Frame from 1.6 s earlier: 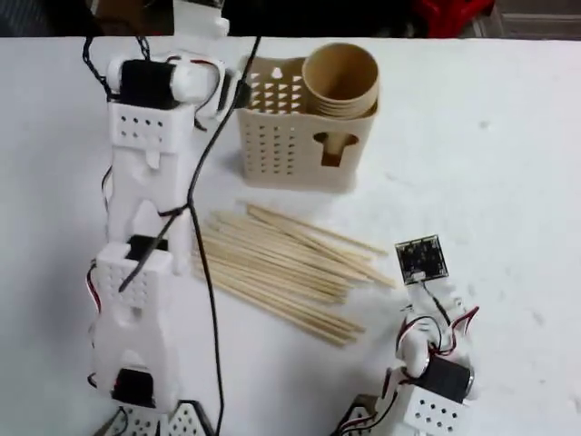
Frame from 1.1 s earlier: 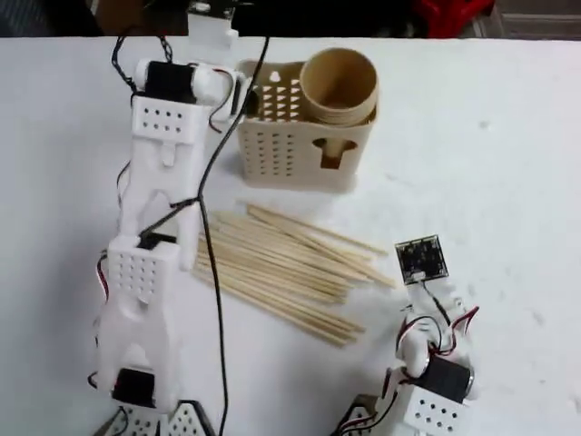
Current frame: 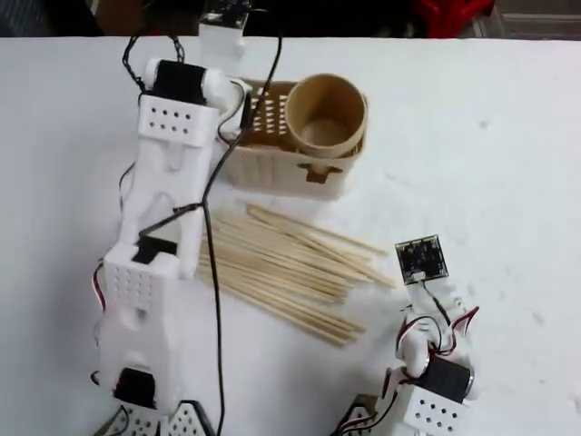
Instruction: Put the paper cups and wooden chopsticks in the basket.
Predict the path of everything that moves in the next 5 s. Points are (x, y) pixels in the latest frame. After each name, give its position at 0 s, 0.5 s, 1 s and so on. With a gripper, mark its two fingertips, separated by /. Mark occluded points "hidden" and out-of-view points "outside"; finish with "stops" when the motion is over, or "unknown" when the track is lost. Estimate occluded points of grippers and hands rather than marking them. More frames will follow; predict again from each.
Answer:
stack of brown paper cups: (325, 122) (328, 113) (329, 105) (328, 103) stops
left gripper: (227, 120)/(247, 118) (229, 121)/(252, 119) (224, 126)/(250, 124) (191, 150)/(218, 147) (158, 174)/(186, 170) (143, 227)/(159, 226) (134, 267)/(144, 267) (133, 277)/(142, 278) stops

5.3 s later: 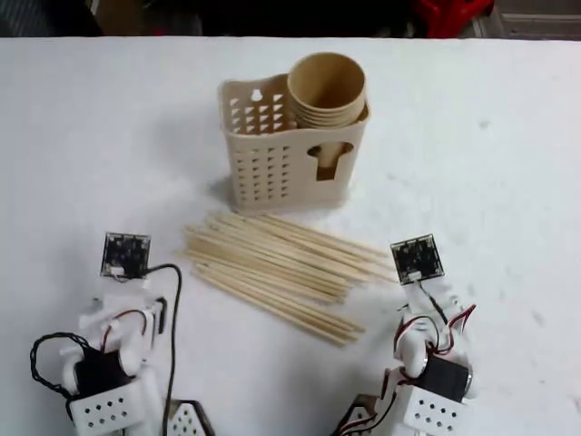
wooden chopstick: (271, 258) (271, 258) (271, 258) (271, 258) (271, 258) (271, 258) (271, 258) (271, 258) (272, 259) (275, 257) (264, 228)
wooden chopstick: (281, 296) (281, 296) (281, 296) (281, 296) (281, 296) (279, 294) (277, 292) (275, 289) stops
right gripper: (409, 306)/(417, 303) (409, 306)/(417, 303) (407, 306)/(416, 303) (403, 302)/(411, 299) (391, 290)/(400, 286) (341, 286)/(351, 276) (291, 281)/(301, 266) (272, 275)/(281, 261) (275, 268)/(280, 259) (275, 261)/(280, 255) (265, 238)/(272, 232)

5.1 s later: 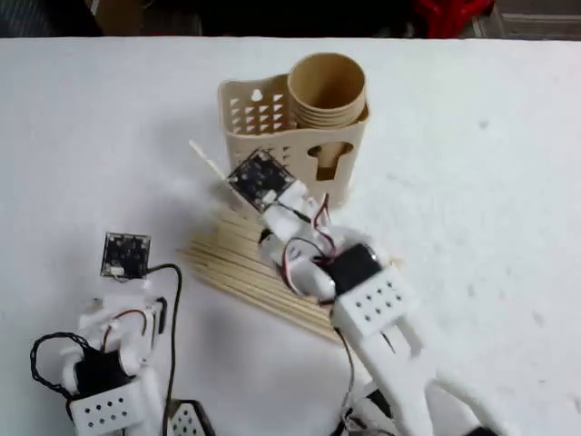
wooden chopstick: (261, 221) (267, 265) (267, 267) (267, 269) (267, 271) (268, 269) (269, 268) (270, 267) (255, 219) (235, 73) (217, 45)
right gripper: (262, 233)/(270, 227) (277, 276)/(282, 269) (272, 283)/(280, 270) (267, 289)/(277, 272) (262, 296)/(274, 273) (265, 288)/(274, 271) (268, 280)/(275, 268) (271, 272)/(275, 265) (251, 217)/(258, 213) (222, 59)/(233, 54) (203, 33)/(214, 29)

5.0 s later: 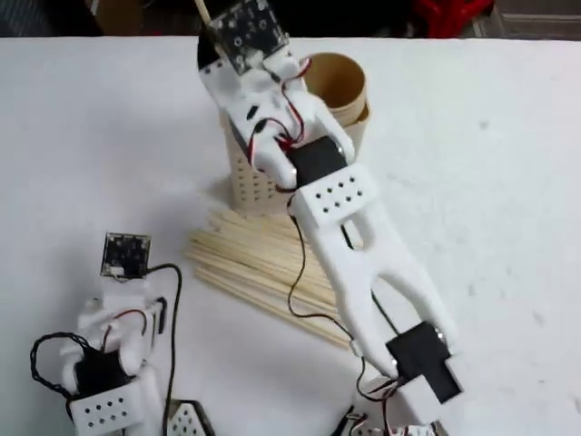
wooden chopstick: (217, 45) (242, 64) (261, 90) (279, 116) (282, 121) stops
right gripper: (203, 33)/(214, 29) (236, 63)/(247, 58) (254, 140)/(268, 133) (272, 217)/(289, 208) (268, 294)/(282, 279) (269, 307)/(281, 289) (268, 302)/(277, 287) (265, 293)/(272, 281) (263, 284)/(268, 276) (268, 282)/(274, 272) (265, 288)/(275, 272)

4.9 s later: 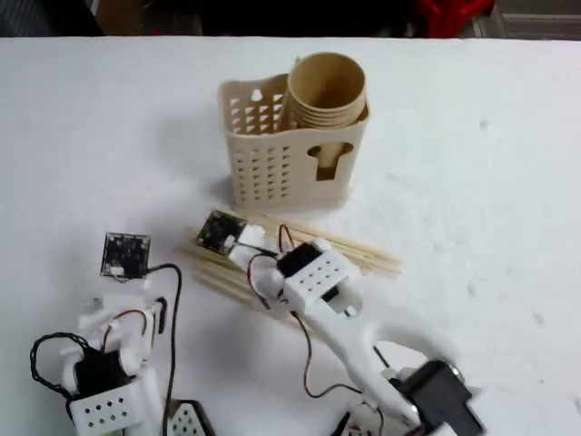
wooden chopstick: (263, 278) (261, 278) (250, 238) (239, 198) (233, 148) (242, 62) (233, 65) (271, 111) (274, 118) stops
right gripper: (267, 289)/(277, 272) (260, 282)/(265, 274) (241, 235)/(248, 227) (223, 188)/(231, 180) (210, 131)/(219, 124) (218, 34)/(229, 30) (215, 42)/(226, 38) (230, 74)/(253, 62) (253, 201)/(273, 189) (255, 250)/(271, 236) (253, 279)/(264, 262)

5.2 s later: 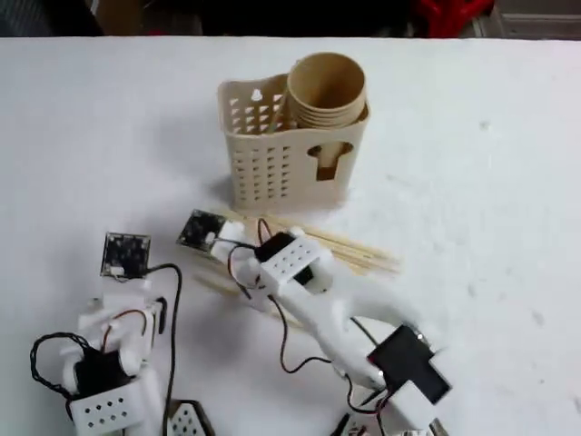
wooden chopstick: (271, 293) (270, 279) (270, 281) (266, 255) (246, 131) (228, 52) (237, 67) (261, 102) (274, 120) stops
right gripper: (251, 291)/(261, 272) (255, 277)/(259, 269) (256, 279)/(261, 272) (253, 252)/(259, 245) (227, 118)/(237, 114) (199, 32)/(211, 27) (200, 45)/(216, 37) (216, 138)/(236, 123) (234, 256)/(250, 238) (240, 266)/(254, 247) (246, 275)/(259, 257)

